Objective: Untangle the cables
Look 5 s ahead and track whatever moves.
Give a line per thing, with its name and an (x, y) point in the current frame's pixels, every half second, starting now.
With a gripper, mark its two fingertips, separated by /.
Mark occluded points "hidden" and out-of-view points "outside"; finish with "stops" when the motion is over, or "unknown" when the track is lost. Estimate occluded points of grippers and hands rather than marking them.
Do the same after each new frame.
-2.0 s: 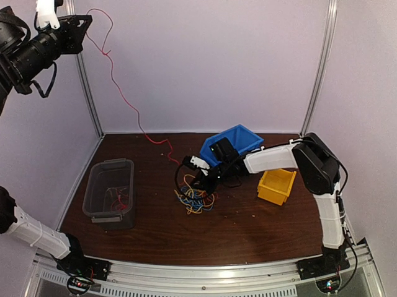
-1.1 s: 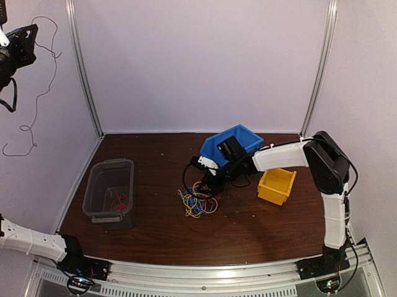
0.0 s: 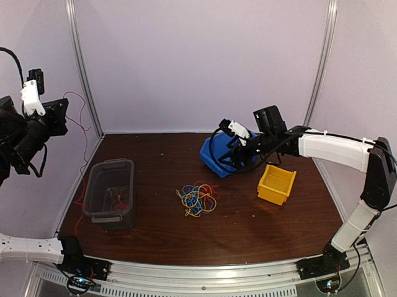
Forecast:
red cable: (82, 155) (87, 150) (92, 145) (111, 184) (114, 202) stops
robot's left gripper: (68, 101)/(68, 101) (63, 77)/(63, 77) (74, 97)/(74, 97) (92, 155)/(100, 155) (83, 152)/(101, 150) (99, 165)/(114, 167) (113, 167)/(121, 169) (150, 142)/(159, 144) (184, 163)/(194, 167) (200, 179)/(209, 184) (202, 180)/(209, 184)
robot's right gripper: (220, 160)/(228, 146) (221, 161)/(229, 147) (222, 164)/(230, 151) (222, 166)/(230, 153) (222, 168)/(230, 154) (228, 160)/(235, 145) (230, 166)/(236, 151) (231, 168)/(238, 155) (233, 168)/(236, 161) (232, 178)/(234, 171) (232, 181)/(235, 173)

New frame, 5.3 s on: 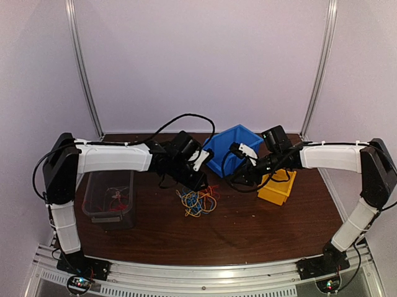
long yellow cable: (199, 200) (200, 192) (201, 178) (195, 166) (188, 160) (177, 148) (156, 124) (149, 117) (133, 106) (131, 116) (150, 136)
robot's left gripper: (201, 184)/(207, 187) (208, 182)/(208, 182) (199, 140)/(199, 140) (184, 120)/(184, 120) (178, 119)/(178, 119) (168, 104)/(168, 104) (129, 42)/(129, 42) (114, 15)/(114, 15) outside outside (161, 72)/(161, 72)
robot's right gripper: (232, 181)/(235, 173) (231, 181)/(235, 172) (226, 170)/(230, 160) (206, 192)/(208, 179) (198, 200)/(199, 194) (194, 198)/(195, 196) (195, 199)/(195, 198) (203, 196)/(203, 196) (206, 196)/(206, 196) (208, 196)/(208, 196) (207, 176)/(210, 166)

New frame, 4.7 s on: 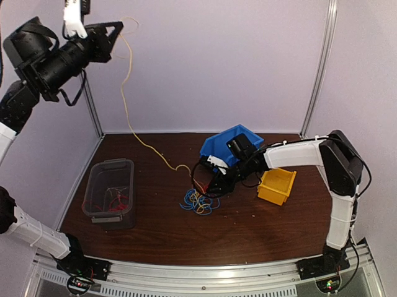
long yellow cable: (135, 129) (164, 143) (176, 144) (176, 143) (174, 142) (175, 148) (182, 151) (194, 122) (199, 108) (201, 101) (217, 78)
short yellow cable: (200, 203) (201, 202) (201, 202) (201, 202) (201, 202) (201, 202) (201, 201) (200, 199) (200, 197) (201, 194) (208, 188)
robot's left gripper: (123, 25)/(123, 25) (165, 68)/(165, 68) (175, 73)/(175, 73) (174, 72)/(174, 72) (168, 68)/(168, 68) (168, 69)/(168, 69) (160, 97)/(173, 99) (149, 134)/(166, 139) (169, 160)/(183, 170) (181, 173)/(192, 182) (194, 187)/(204, 196)
robot's right gripper: (208, 191)/(210, 186) (205, 169)/(207, 158) (197, 162)/(201, 151) (192, 164)/(196, 152) (185, 169)/(189, 157) (171, 173)/(172, 171) (182, 141)/(182, 141) (191, 98)/(191, 98) (196, 82)/(196, 82) (198, 74)/(198, 74) (214, 51)/(214, 51)

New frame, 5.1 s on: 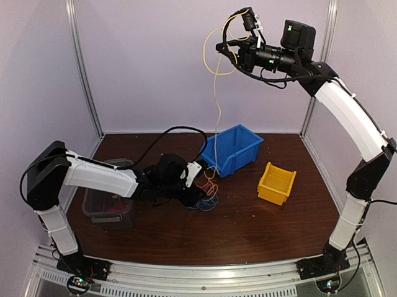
long yellow cable: (220, 75) (229, 60) (256, 48) (282, 37) (302, 30) (289, 47) (270, 69) (257, 82) (245, 102) (236, 127) (229, 134)
short yellow cable: (209, 187) (212, 183) (211, 183) (210, 183) (209, 185) (206, 196) (206, 199) stops
robot's left gripper: (197, 188)/(206, 196) (204, 193)/(205, 194) (203, 196)/(203, 196) (200, 195)/(200, 195) (194, 198)/(194, 198) (196, 179)/(202, 183) (192, 172)/(200, 177) (188, 171)/(196, 176) (185, 170)/(193, 174) (182, 168)/(191, 173) (180, 165)/(189, 170)
robot's right gripper: (217, 48)/(217, 48) (228, 31)/(228, 31) outside outside outside (286, 31)/(286, 31) (270, 52)/(270, 52) (257, 63)/(257, 63) (243, 93)/(243, 93) (238, 120)/(238, 120) (234, 132)/(239, 131)

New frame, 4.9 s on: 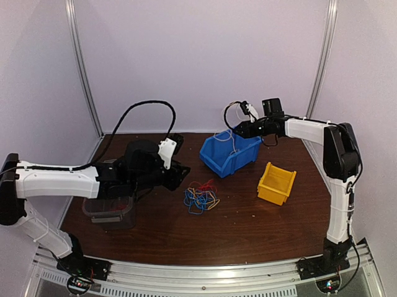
long yellow cable: (230, 132) (223, 149) (221, 152) stops
robot's left gripper: (180, 165)/(189, 170) (179, 165)/(189, 170) (184, 166)/(195, 171) (187, 175)/(200, 184) (183, 186)/(195, 193) (174, 185)/(185, 191) (186, 187)/(196, 191) (190, 193)/(196, 196) stops
robot's right gripper: (234, 131)/(239, 130) (238, 124)/(246, 122) (247, 139)/(254, 135) (236, 172)/(239, 163) (231, 192)/(233, 181) (222, 193)/(223, 184) (220, 201)/(221, 191) (218, 205)/(218, 195) (219, 205)/(219, 198) (221, 211)/(221, 201) (221, 207)/(221, 200)

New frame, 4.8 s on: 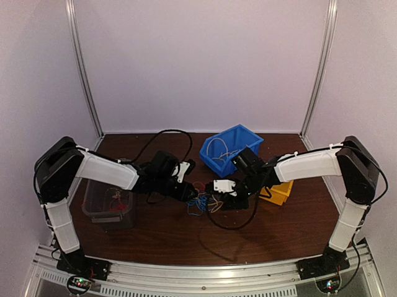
short yellow cable: (210, 202) (208, 197) (205, 186) (201, 137) (200, 149) (198, 134) (200, 115) (199, 129) (200, 137) (202, 130) (208, 120)
blue cable: (198, 202) (200, 202) (201, 197) (204, 158) (197, 194) (201, 189) (207, 185) (206, 189) stops
red cable: (205, 191) (206, 191) (209, 191) (214, 193) stops
robot's left gripper: (191, 193)/(197, 195) (191, 193)/(197, 195) (188, 182)/(195, 185) (173, 163)/(182, 170) (200, 167)/(209, 174) (201, 178)/(206, 182) (198, 185)/(198, 185) (181, 164)/(191, 171) (189, 152)/(201, 158) (196, 150)/(196, 150) (183, 153)/(194, 158)
robot's right gripper: (221, 209)/(221, 201) (220, 204)/(220, 201) (213, 173)/(213, 173) (210, 125)/(210, 125) (208, 139)/(208, 139) (206, 120)/(206, 120) (217, 86)/(217, 86) (214, 118)/(214, 118) (212, 120)/(212, 120) (213, 115)/(213, 115) (220, 103)/(220, 103)

